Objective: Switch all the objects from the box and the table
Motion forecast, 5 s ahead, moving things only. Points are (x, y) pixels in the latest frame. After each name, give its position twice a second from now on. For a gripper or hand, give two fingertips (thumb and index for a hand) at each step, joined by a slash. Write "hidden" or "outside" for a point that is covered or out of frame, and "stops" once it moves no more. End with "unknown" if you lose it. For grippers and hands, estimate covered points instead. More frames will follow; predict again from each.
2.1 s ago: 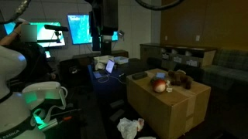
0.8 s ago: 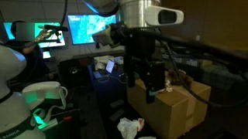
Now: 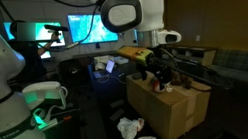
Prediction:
red and white plush radish: (159, 85) (159, 85) (159, 85) (161, 85) (161, 85) (161, 85) (161, 85) (161, 86) (162, 86) (166, 88) (173, 91)
operator's hand: (55, 33)/(58, 35) (60, 37)/(64, 38) (65, 38)/(68, 39) (67, 36)/(70, 38) (66, 33)/(69, 34) (65, 35)/(69, 36) (66, 38)/(70, 39) (66, 39)/(69, 41) (65, 38)/(68, 40) (60, 36)/(64, 37) (52, 33)/(56, 35)
gripper: (162, 89)/(145, 81) (166, 84)/(151, 78) (172, 86)/(157, 82) (182, 87)/(166, 84) (186, 83)/(169, 81) (184, 78)/(167, 75) (173, 82)/(158, 77) (170, 88)/(156, 83) (174, 89)/(160, 84) (170, 91)/(164, 88) (174, 90)/(172, 89)

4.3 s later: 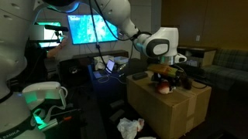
red and white plush radish: (163, 87) (169, 90) (176, 92) (178, 103) (170, 131) hidden hidden hidden hidden hidden hidden
operator's hand: (64, 37)/(67, 39) (56, 34)/(60, 36) (48, 31)/(52, 33) (41, 33)/(45, 36) (37, 46)/(41, 48) (35, 56)/(38, 57) (38, 56)/(42, 58) (38, 52)/(42, 54) (38, 49)/(42, 51) (34, 59)/(38, 60) (42, 57)/(45, 59)
gripper: (171, 90)/(161, 87) (171, 91)/(168, 90) (179, 89)/(176, 88) (193, 102)/(189, 100) outside outside outside outside outside outside outside

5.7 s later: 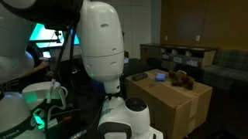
white towel: hidden hidden hidden hidden hidden hidden hidden (190, 119) (178, 94) (168, 84) (162, 83)
operator's hand: (45, 60)/(48, 62) (46, 62)/(49, 64) (46, 63)/(50, 65) (44, 59)/(47, 61) (41, 54)/(45, 56) (39, 46)/(43, 48) (41, 36)/(45, 38) (49, 32)/(53, 34) (54, 33)/(57, 35) (56, 38)/(59, 39) (58, 42)/(61, 44)
gripper: outside outside outside outside outside outside outside (184, 118)/(180, 115) (173, 91)/(170, 90) (164, 81)/(161, 81) (158, 80)/(155, 80)

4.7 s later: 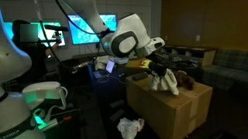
white towel: (165, 82) (160, 84) (160, 84) (159, 84) (159, 83) (158, 84) stops
operator's hand: (57, 41)/(60, 42) (59, 43)/(62, 45) (57, 43)/(61, 45) (56, 43)/(59, 44) (54, 42)/(57, 44) (60, 42)/(63, 43) (65, 41)/(69, 42) (71, 39)/(74, 40) (76, 38)/(79, 39) (79, 40)/(82, 41) (80, 42)/(83, 43)
gripper: (161, 79)/(158, 79) (155, 83)/(153, 82) (154, 85)/(151, 85) (158, 82)/(151, 81) (167, 76)/(154, 75) (170, 68)/(156, 68) (167, 66)/(155, 66) (171, 69)/(158, 70) (177, 72)/(163, 73) (181, 76)/(168, 77) (187, 82)/(173, 82)

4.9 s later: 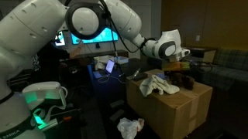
brown teddy bear: (182, 80) (183, 79) (185, 79) (188, 77) (197, 73) (211, 74) (220, 93) (222, 118) hidden hidden hidden
operator's hand: (81, 42)/(84, 43) (77, 41)/(81, 43) (74, 41)/(77, 42) (70, 39)/(74, 40) (62, 34)/(65, 35) (49, 30)/(52, 32) (39, 31)/(43, 33) (33, 38)/(37, 40) (32, 47)/(36, 49) (35, 51)/(39, 53) (40, 53)/(44, 55)
gripper: (186, 80)/(171, 80) (188, 84)/(177, 84) (186, 83)/(182, 83) (188, 80)/(185, 80) (197, 74)/(194, 74) (209, 74)/(205, 75) (216, 88)/(211, 88) (203, 130)/(197, 127) outside outside outside

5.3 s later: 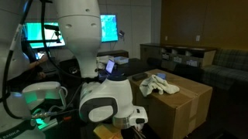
white plastic bag: (130, 128) (130, 128) hidden hidden (130, 128) (130, 128) (130, 128) (130, 128) (130, 128) (131, 128) (135, 129)
operator's hand: (44, 55)/(47, 57) (46, 56)/(50, 58) (47, 57)/(50, 59) (46, 54)/(49, 56) (45, 51)/(48, 53) (48, 51)/(51, 53) (50, 53)/(54, 55) (51, 56)/(54, 58) (53, 59)/(56, 60) (54, 60)/(57, 62) (54, 61)/(57, 63)
gripper: outside outside outside outside outside (131, 134)/(123, 123) (123, 124)/(117, 114) (119, 121)/(113, 112) (119, 124)/(114, 115) (124, 128)/(119, 119) (129, 134)/(124, 125)

